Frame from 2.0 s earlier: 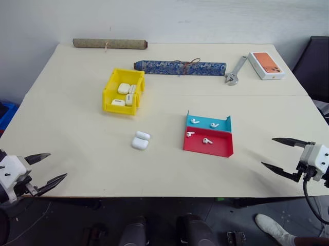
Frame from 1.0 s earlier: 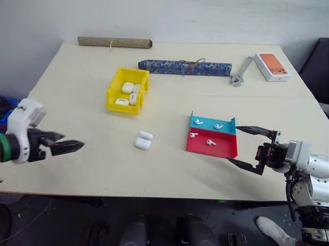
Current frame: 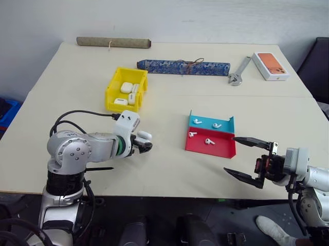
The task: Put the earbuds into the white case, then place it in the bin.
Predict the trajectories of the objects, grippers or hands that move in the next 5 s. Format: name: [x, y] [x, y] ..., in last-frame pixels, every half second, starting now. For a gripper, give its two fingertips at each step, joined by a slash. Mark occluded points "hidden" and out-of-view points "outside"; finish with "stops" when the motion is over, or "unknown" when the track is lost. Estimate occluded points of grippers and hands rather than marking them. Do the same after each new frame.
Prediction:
white earbud case: [143, 140] [143, 137] [140, 134] [141, 133] [139, 133] [139, 132] [140, 129] [155, 131] [169, 150] [169, 150] [166, 154]
left gripper: [138, 137]/[153, 145] [136, 137]/[149, 145] [128, 137]/[138, 144] [118, 136]/[124, 147] [132, 125]/[139, 142] [136, 124]/[142, 140] [139, 122]/[144, 137] [156, 122]/[161, 144] [170, 139]/[175, 164] [170, 139]/[175, 163] [167, 143]/[172, 167]
right gripper: [232, 138]/[223, 168] [232, 141]/[223, 170] [233, 143]/[224, 173] [235, 141]/[225, 171] [235, 141]/[224, 170] [235, 144]/[224, 173] [235, 143]/[224, 172] [257, 149]/[244, 175] [265, 152]/[252, 173] [227, 138]/[220, 151] [212, 136]/[209, 143]

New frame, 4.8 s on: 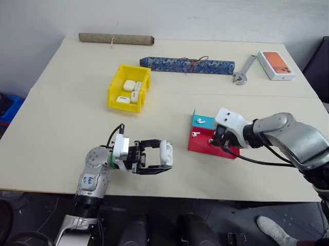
white earbud case: [166, 153] [165, 154] [164, 155] [165, 156] [165, 156] [164, 156] [164, 156] [167, 141] [171, 127] [174, 122] [176, 118]
white earbud: [212, 141] [211, 140] [209, 139] [208, 140] [208, 140] [209, 140] [209, 141] [203, 128] [195, 116] [188, 111] [183, 107]
left gripper: [168, 142]/[172, 167] [167, 144]/[172, 168] [166, 145]/[171, 169] [166, 146]/[171, 169] [166, 146]/[171, 170] [166, 146]/[171, 170] [166, 146]/[171, 170] [168, 131]/[174, 155] [172, 119]/[179, 143] [174, 115]/[183, 138] [176, 112]/[186, 135]
right gripper: [212, 136]/[210, 143] [211, 136]/[208, 144] [210, 136]/[207, 144] [208, 135]/[205, 143] [206, 135]/[205, 143] [207, 137]/[205, 143] [208, 138]/[206, 143] [202, 125]/[200, 132] [193, 112]/[191, 121] [186, 105]/[184, 114] [181, 100]/[178, 109]

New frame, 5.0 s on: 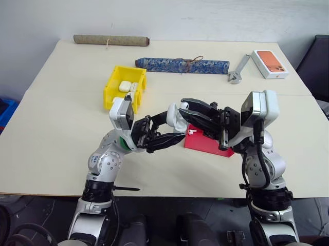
white earbud case: [176, 118] [178, 122] [179, 125] [177, 126] [169, 131] [166, 133] [165, 133] [164, 132] [164, 131] [163, 132] [143, 125]
white earbud: [183, 107] [184, 113] [185, 119] [181, 121] [172, 126] [169, 128] [168, 128] [168, 127] [167, 127] [165, 127] [144, 120]
white earbud: hidden hidden hidden [219, 125] [219, 125] [221, 125] [219, 124] [218, 124] hidden [228, 117] [228, 117]
left gripper: [176, 112]/[186, 135] [177, 115]/[187, 138] [179, 118]/[188, 142] [176, 120]/[185, 143] [168, 124]/[177, 147] [165, 126]/[174, 147] [165, 126]/[174, 147] [164, 125]/[174, 146] [164, 125]/[173, 145] [163, 126]/[172, 146] [142, 118]/[154, 136]
right gripper: [181, 100]/[178, 109] [182, 99]/[180, 119] [182, 98]/[181, 128] [207, 104]/[204, 135] [243, 107]/[233, 132] [235, 103]/[229, 120] [223, 113]/[224, 126] [215, 120]/[218, 128] [214, 120]/[216, 126] [217, 106]/[216, 117] [197, 110]/[197, 122]

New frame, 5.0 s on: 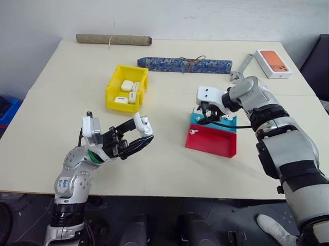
white earbud case: [143, 125] [145, 127] [145, 127] [146, 127] [154, 120] [166, 110] [171, 107] [171, 107] [170, 108] [161, 107] [169, 126]
white earbud: [144, 120] [146, 122] [146, 122] [148, 122] [156, 115] [168, 105] [173, 102] [172, 103] [172, 103] [163, 102] hidden
white earbud: [199, 119] [197, 120] [196, 119] [196, 119] [199, 96] [187, 90] [177, 99] [175, 103] [174, 107] [165, 112] hidden
left gripper: [142, 118]/[154, 136] [143, 120]/[156, 137] [143, 120]/[156, 137] [145, 120]/[157, 137] [153, 113]/[165, 132] [165, 104]/[177, 123] [170, 101]/[181, 120] [170, 102]/[181, 120] [169, 102]/[181, 120] [159, 101]/[172, 119] [169, 118]/[177, 137]
right gripper: [197, 110]/[197, 122] [196, 114]/[196, 124] [196, 116]/[195, 123] [196, 117]/[195, 122] [199, 93]/[197, 100] [188, 88]/[185, 95] [178, 96]/[175, 104] [176, 100]/[173, 108] [175, 104]/[173, 115] [200, 118]/[204, 136] [188, 128]/[190, 138]

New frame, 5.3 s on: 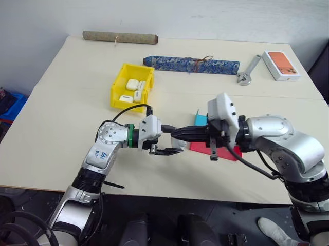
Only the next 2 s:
white earbud case: [179, 139] [164, 125] [135, 94] [125, 83] [127, 93]
left gripper: [179, 129]/[184, 150] [164, 117]/[171, 135] [129, 89]/[143, 99] [115, 84]/[130, 93] [106, 105]/[121, 123]
right gripper: [171, 132]/[171, 135] [197, 132]/[194, 138] [234, 119]/[220, 134] [245, 114]/[222, 136] [245, 119]/[226, 141]

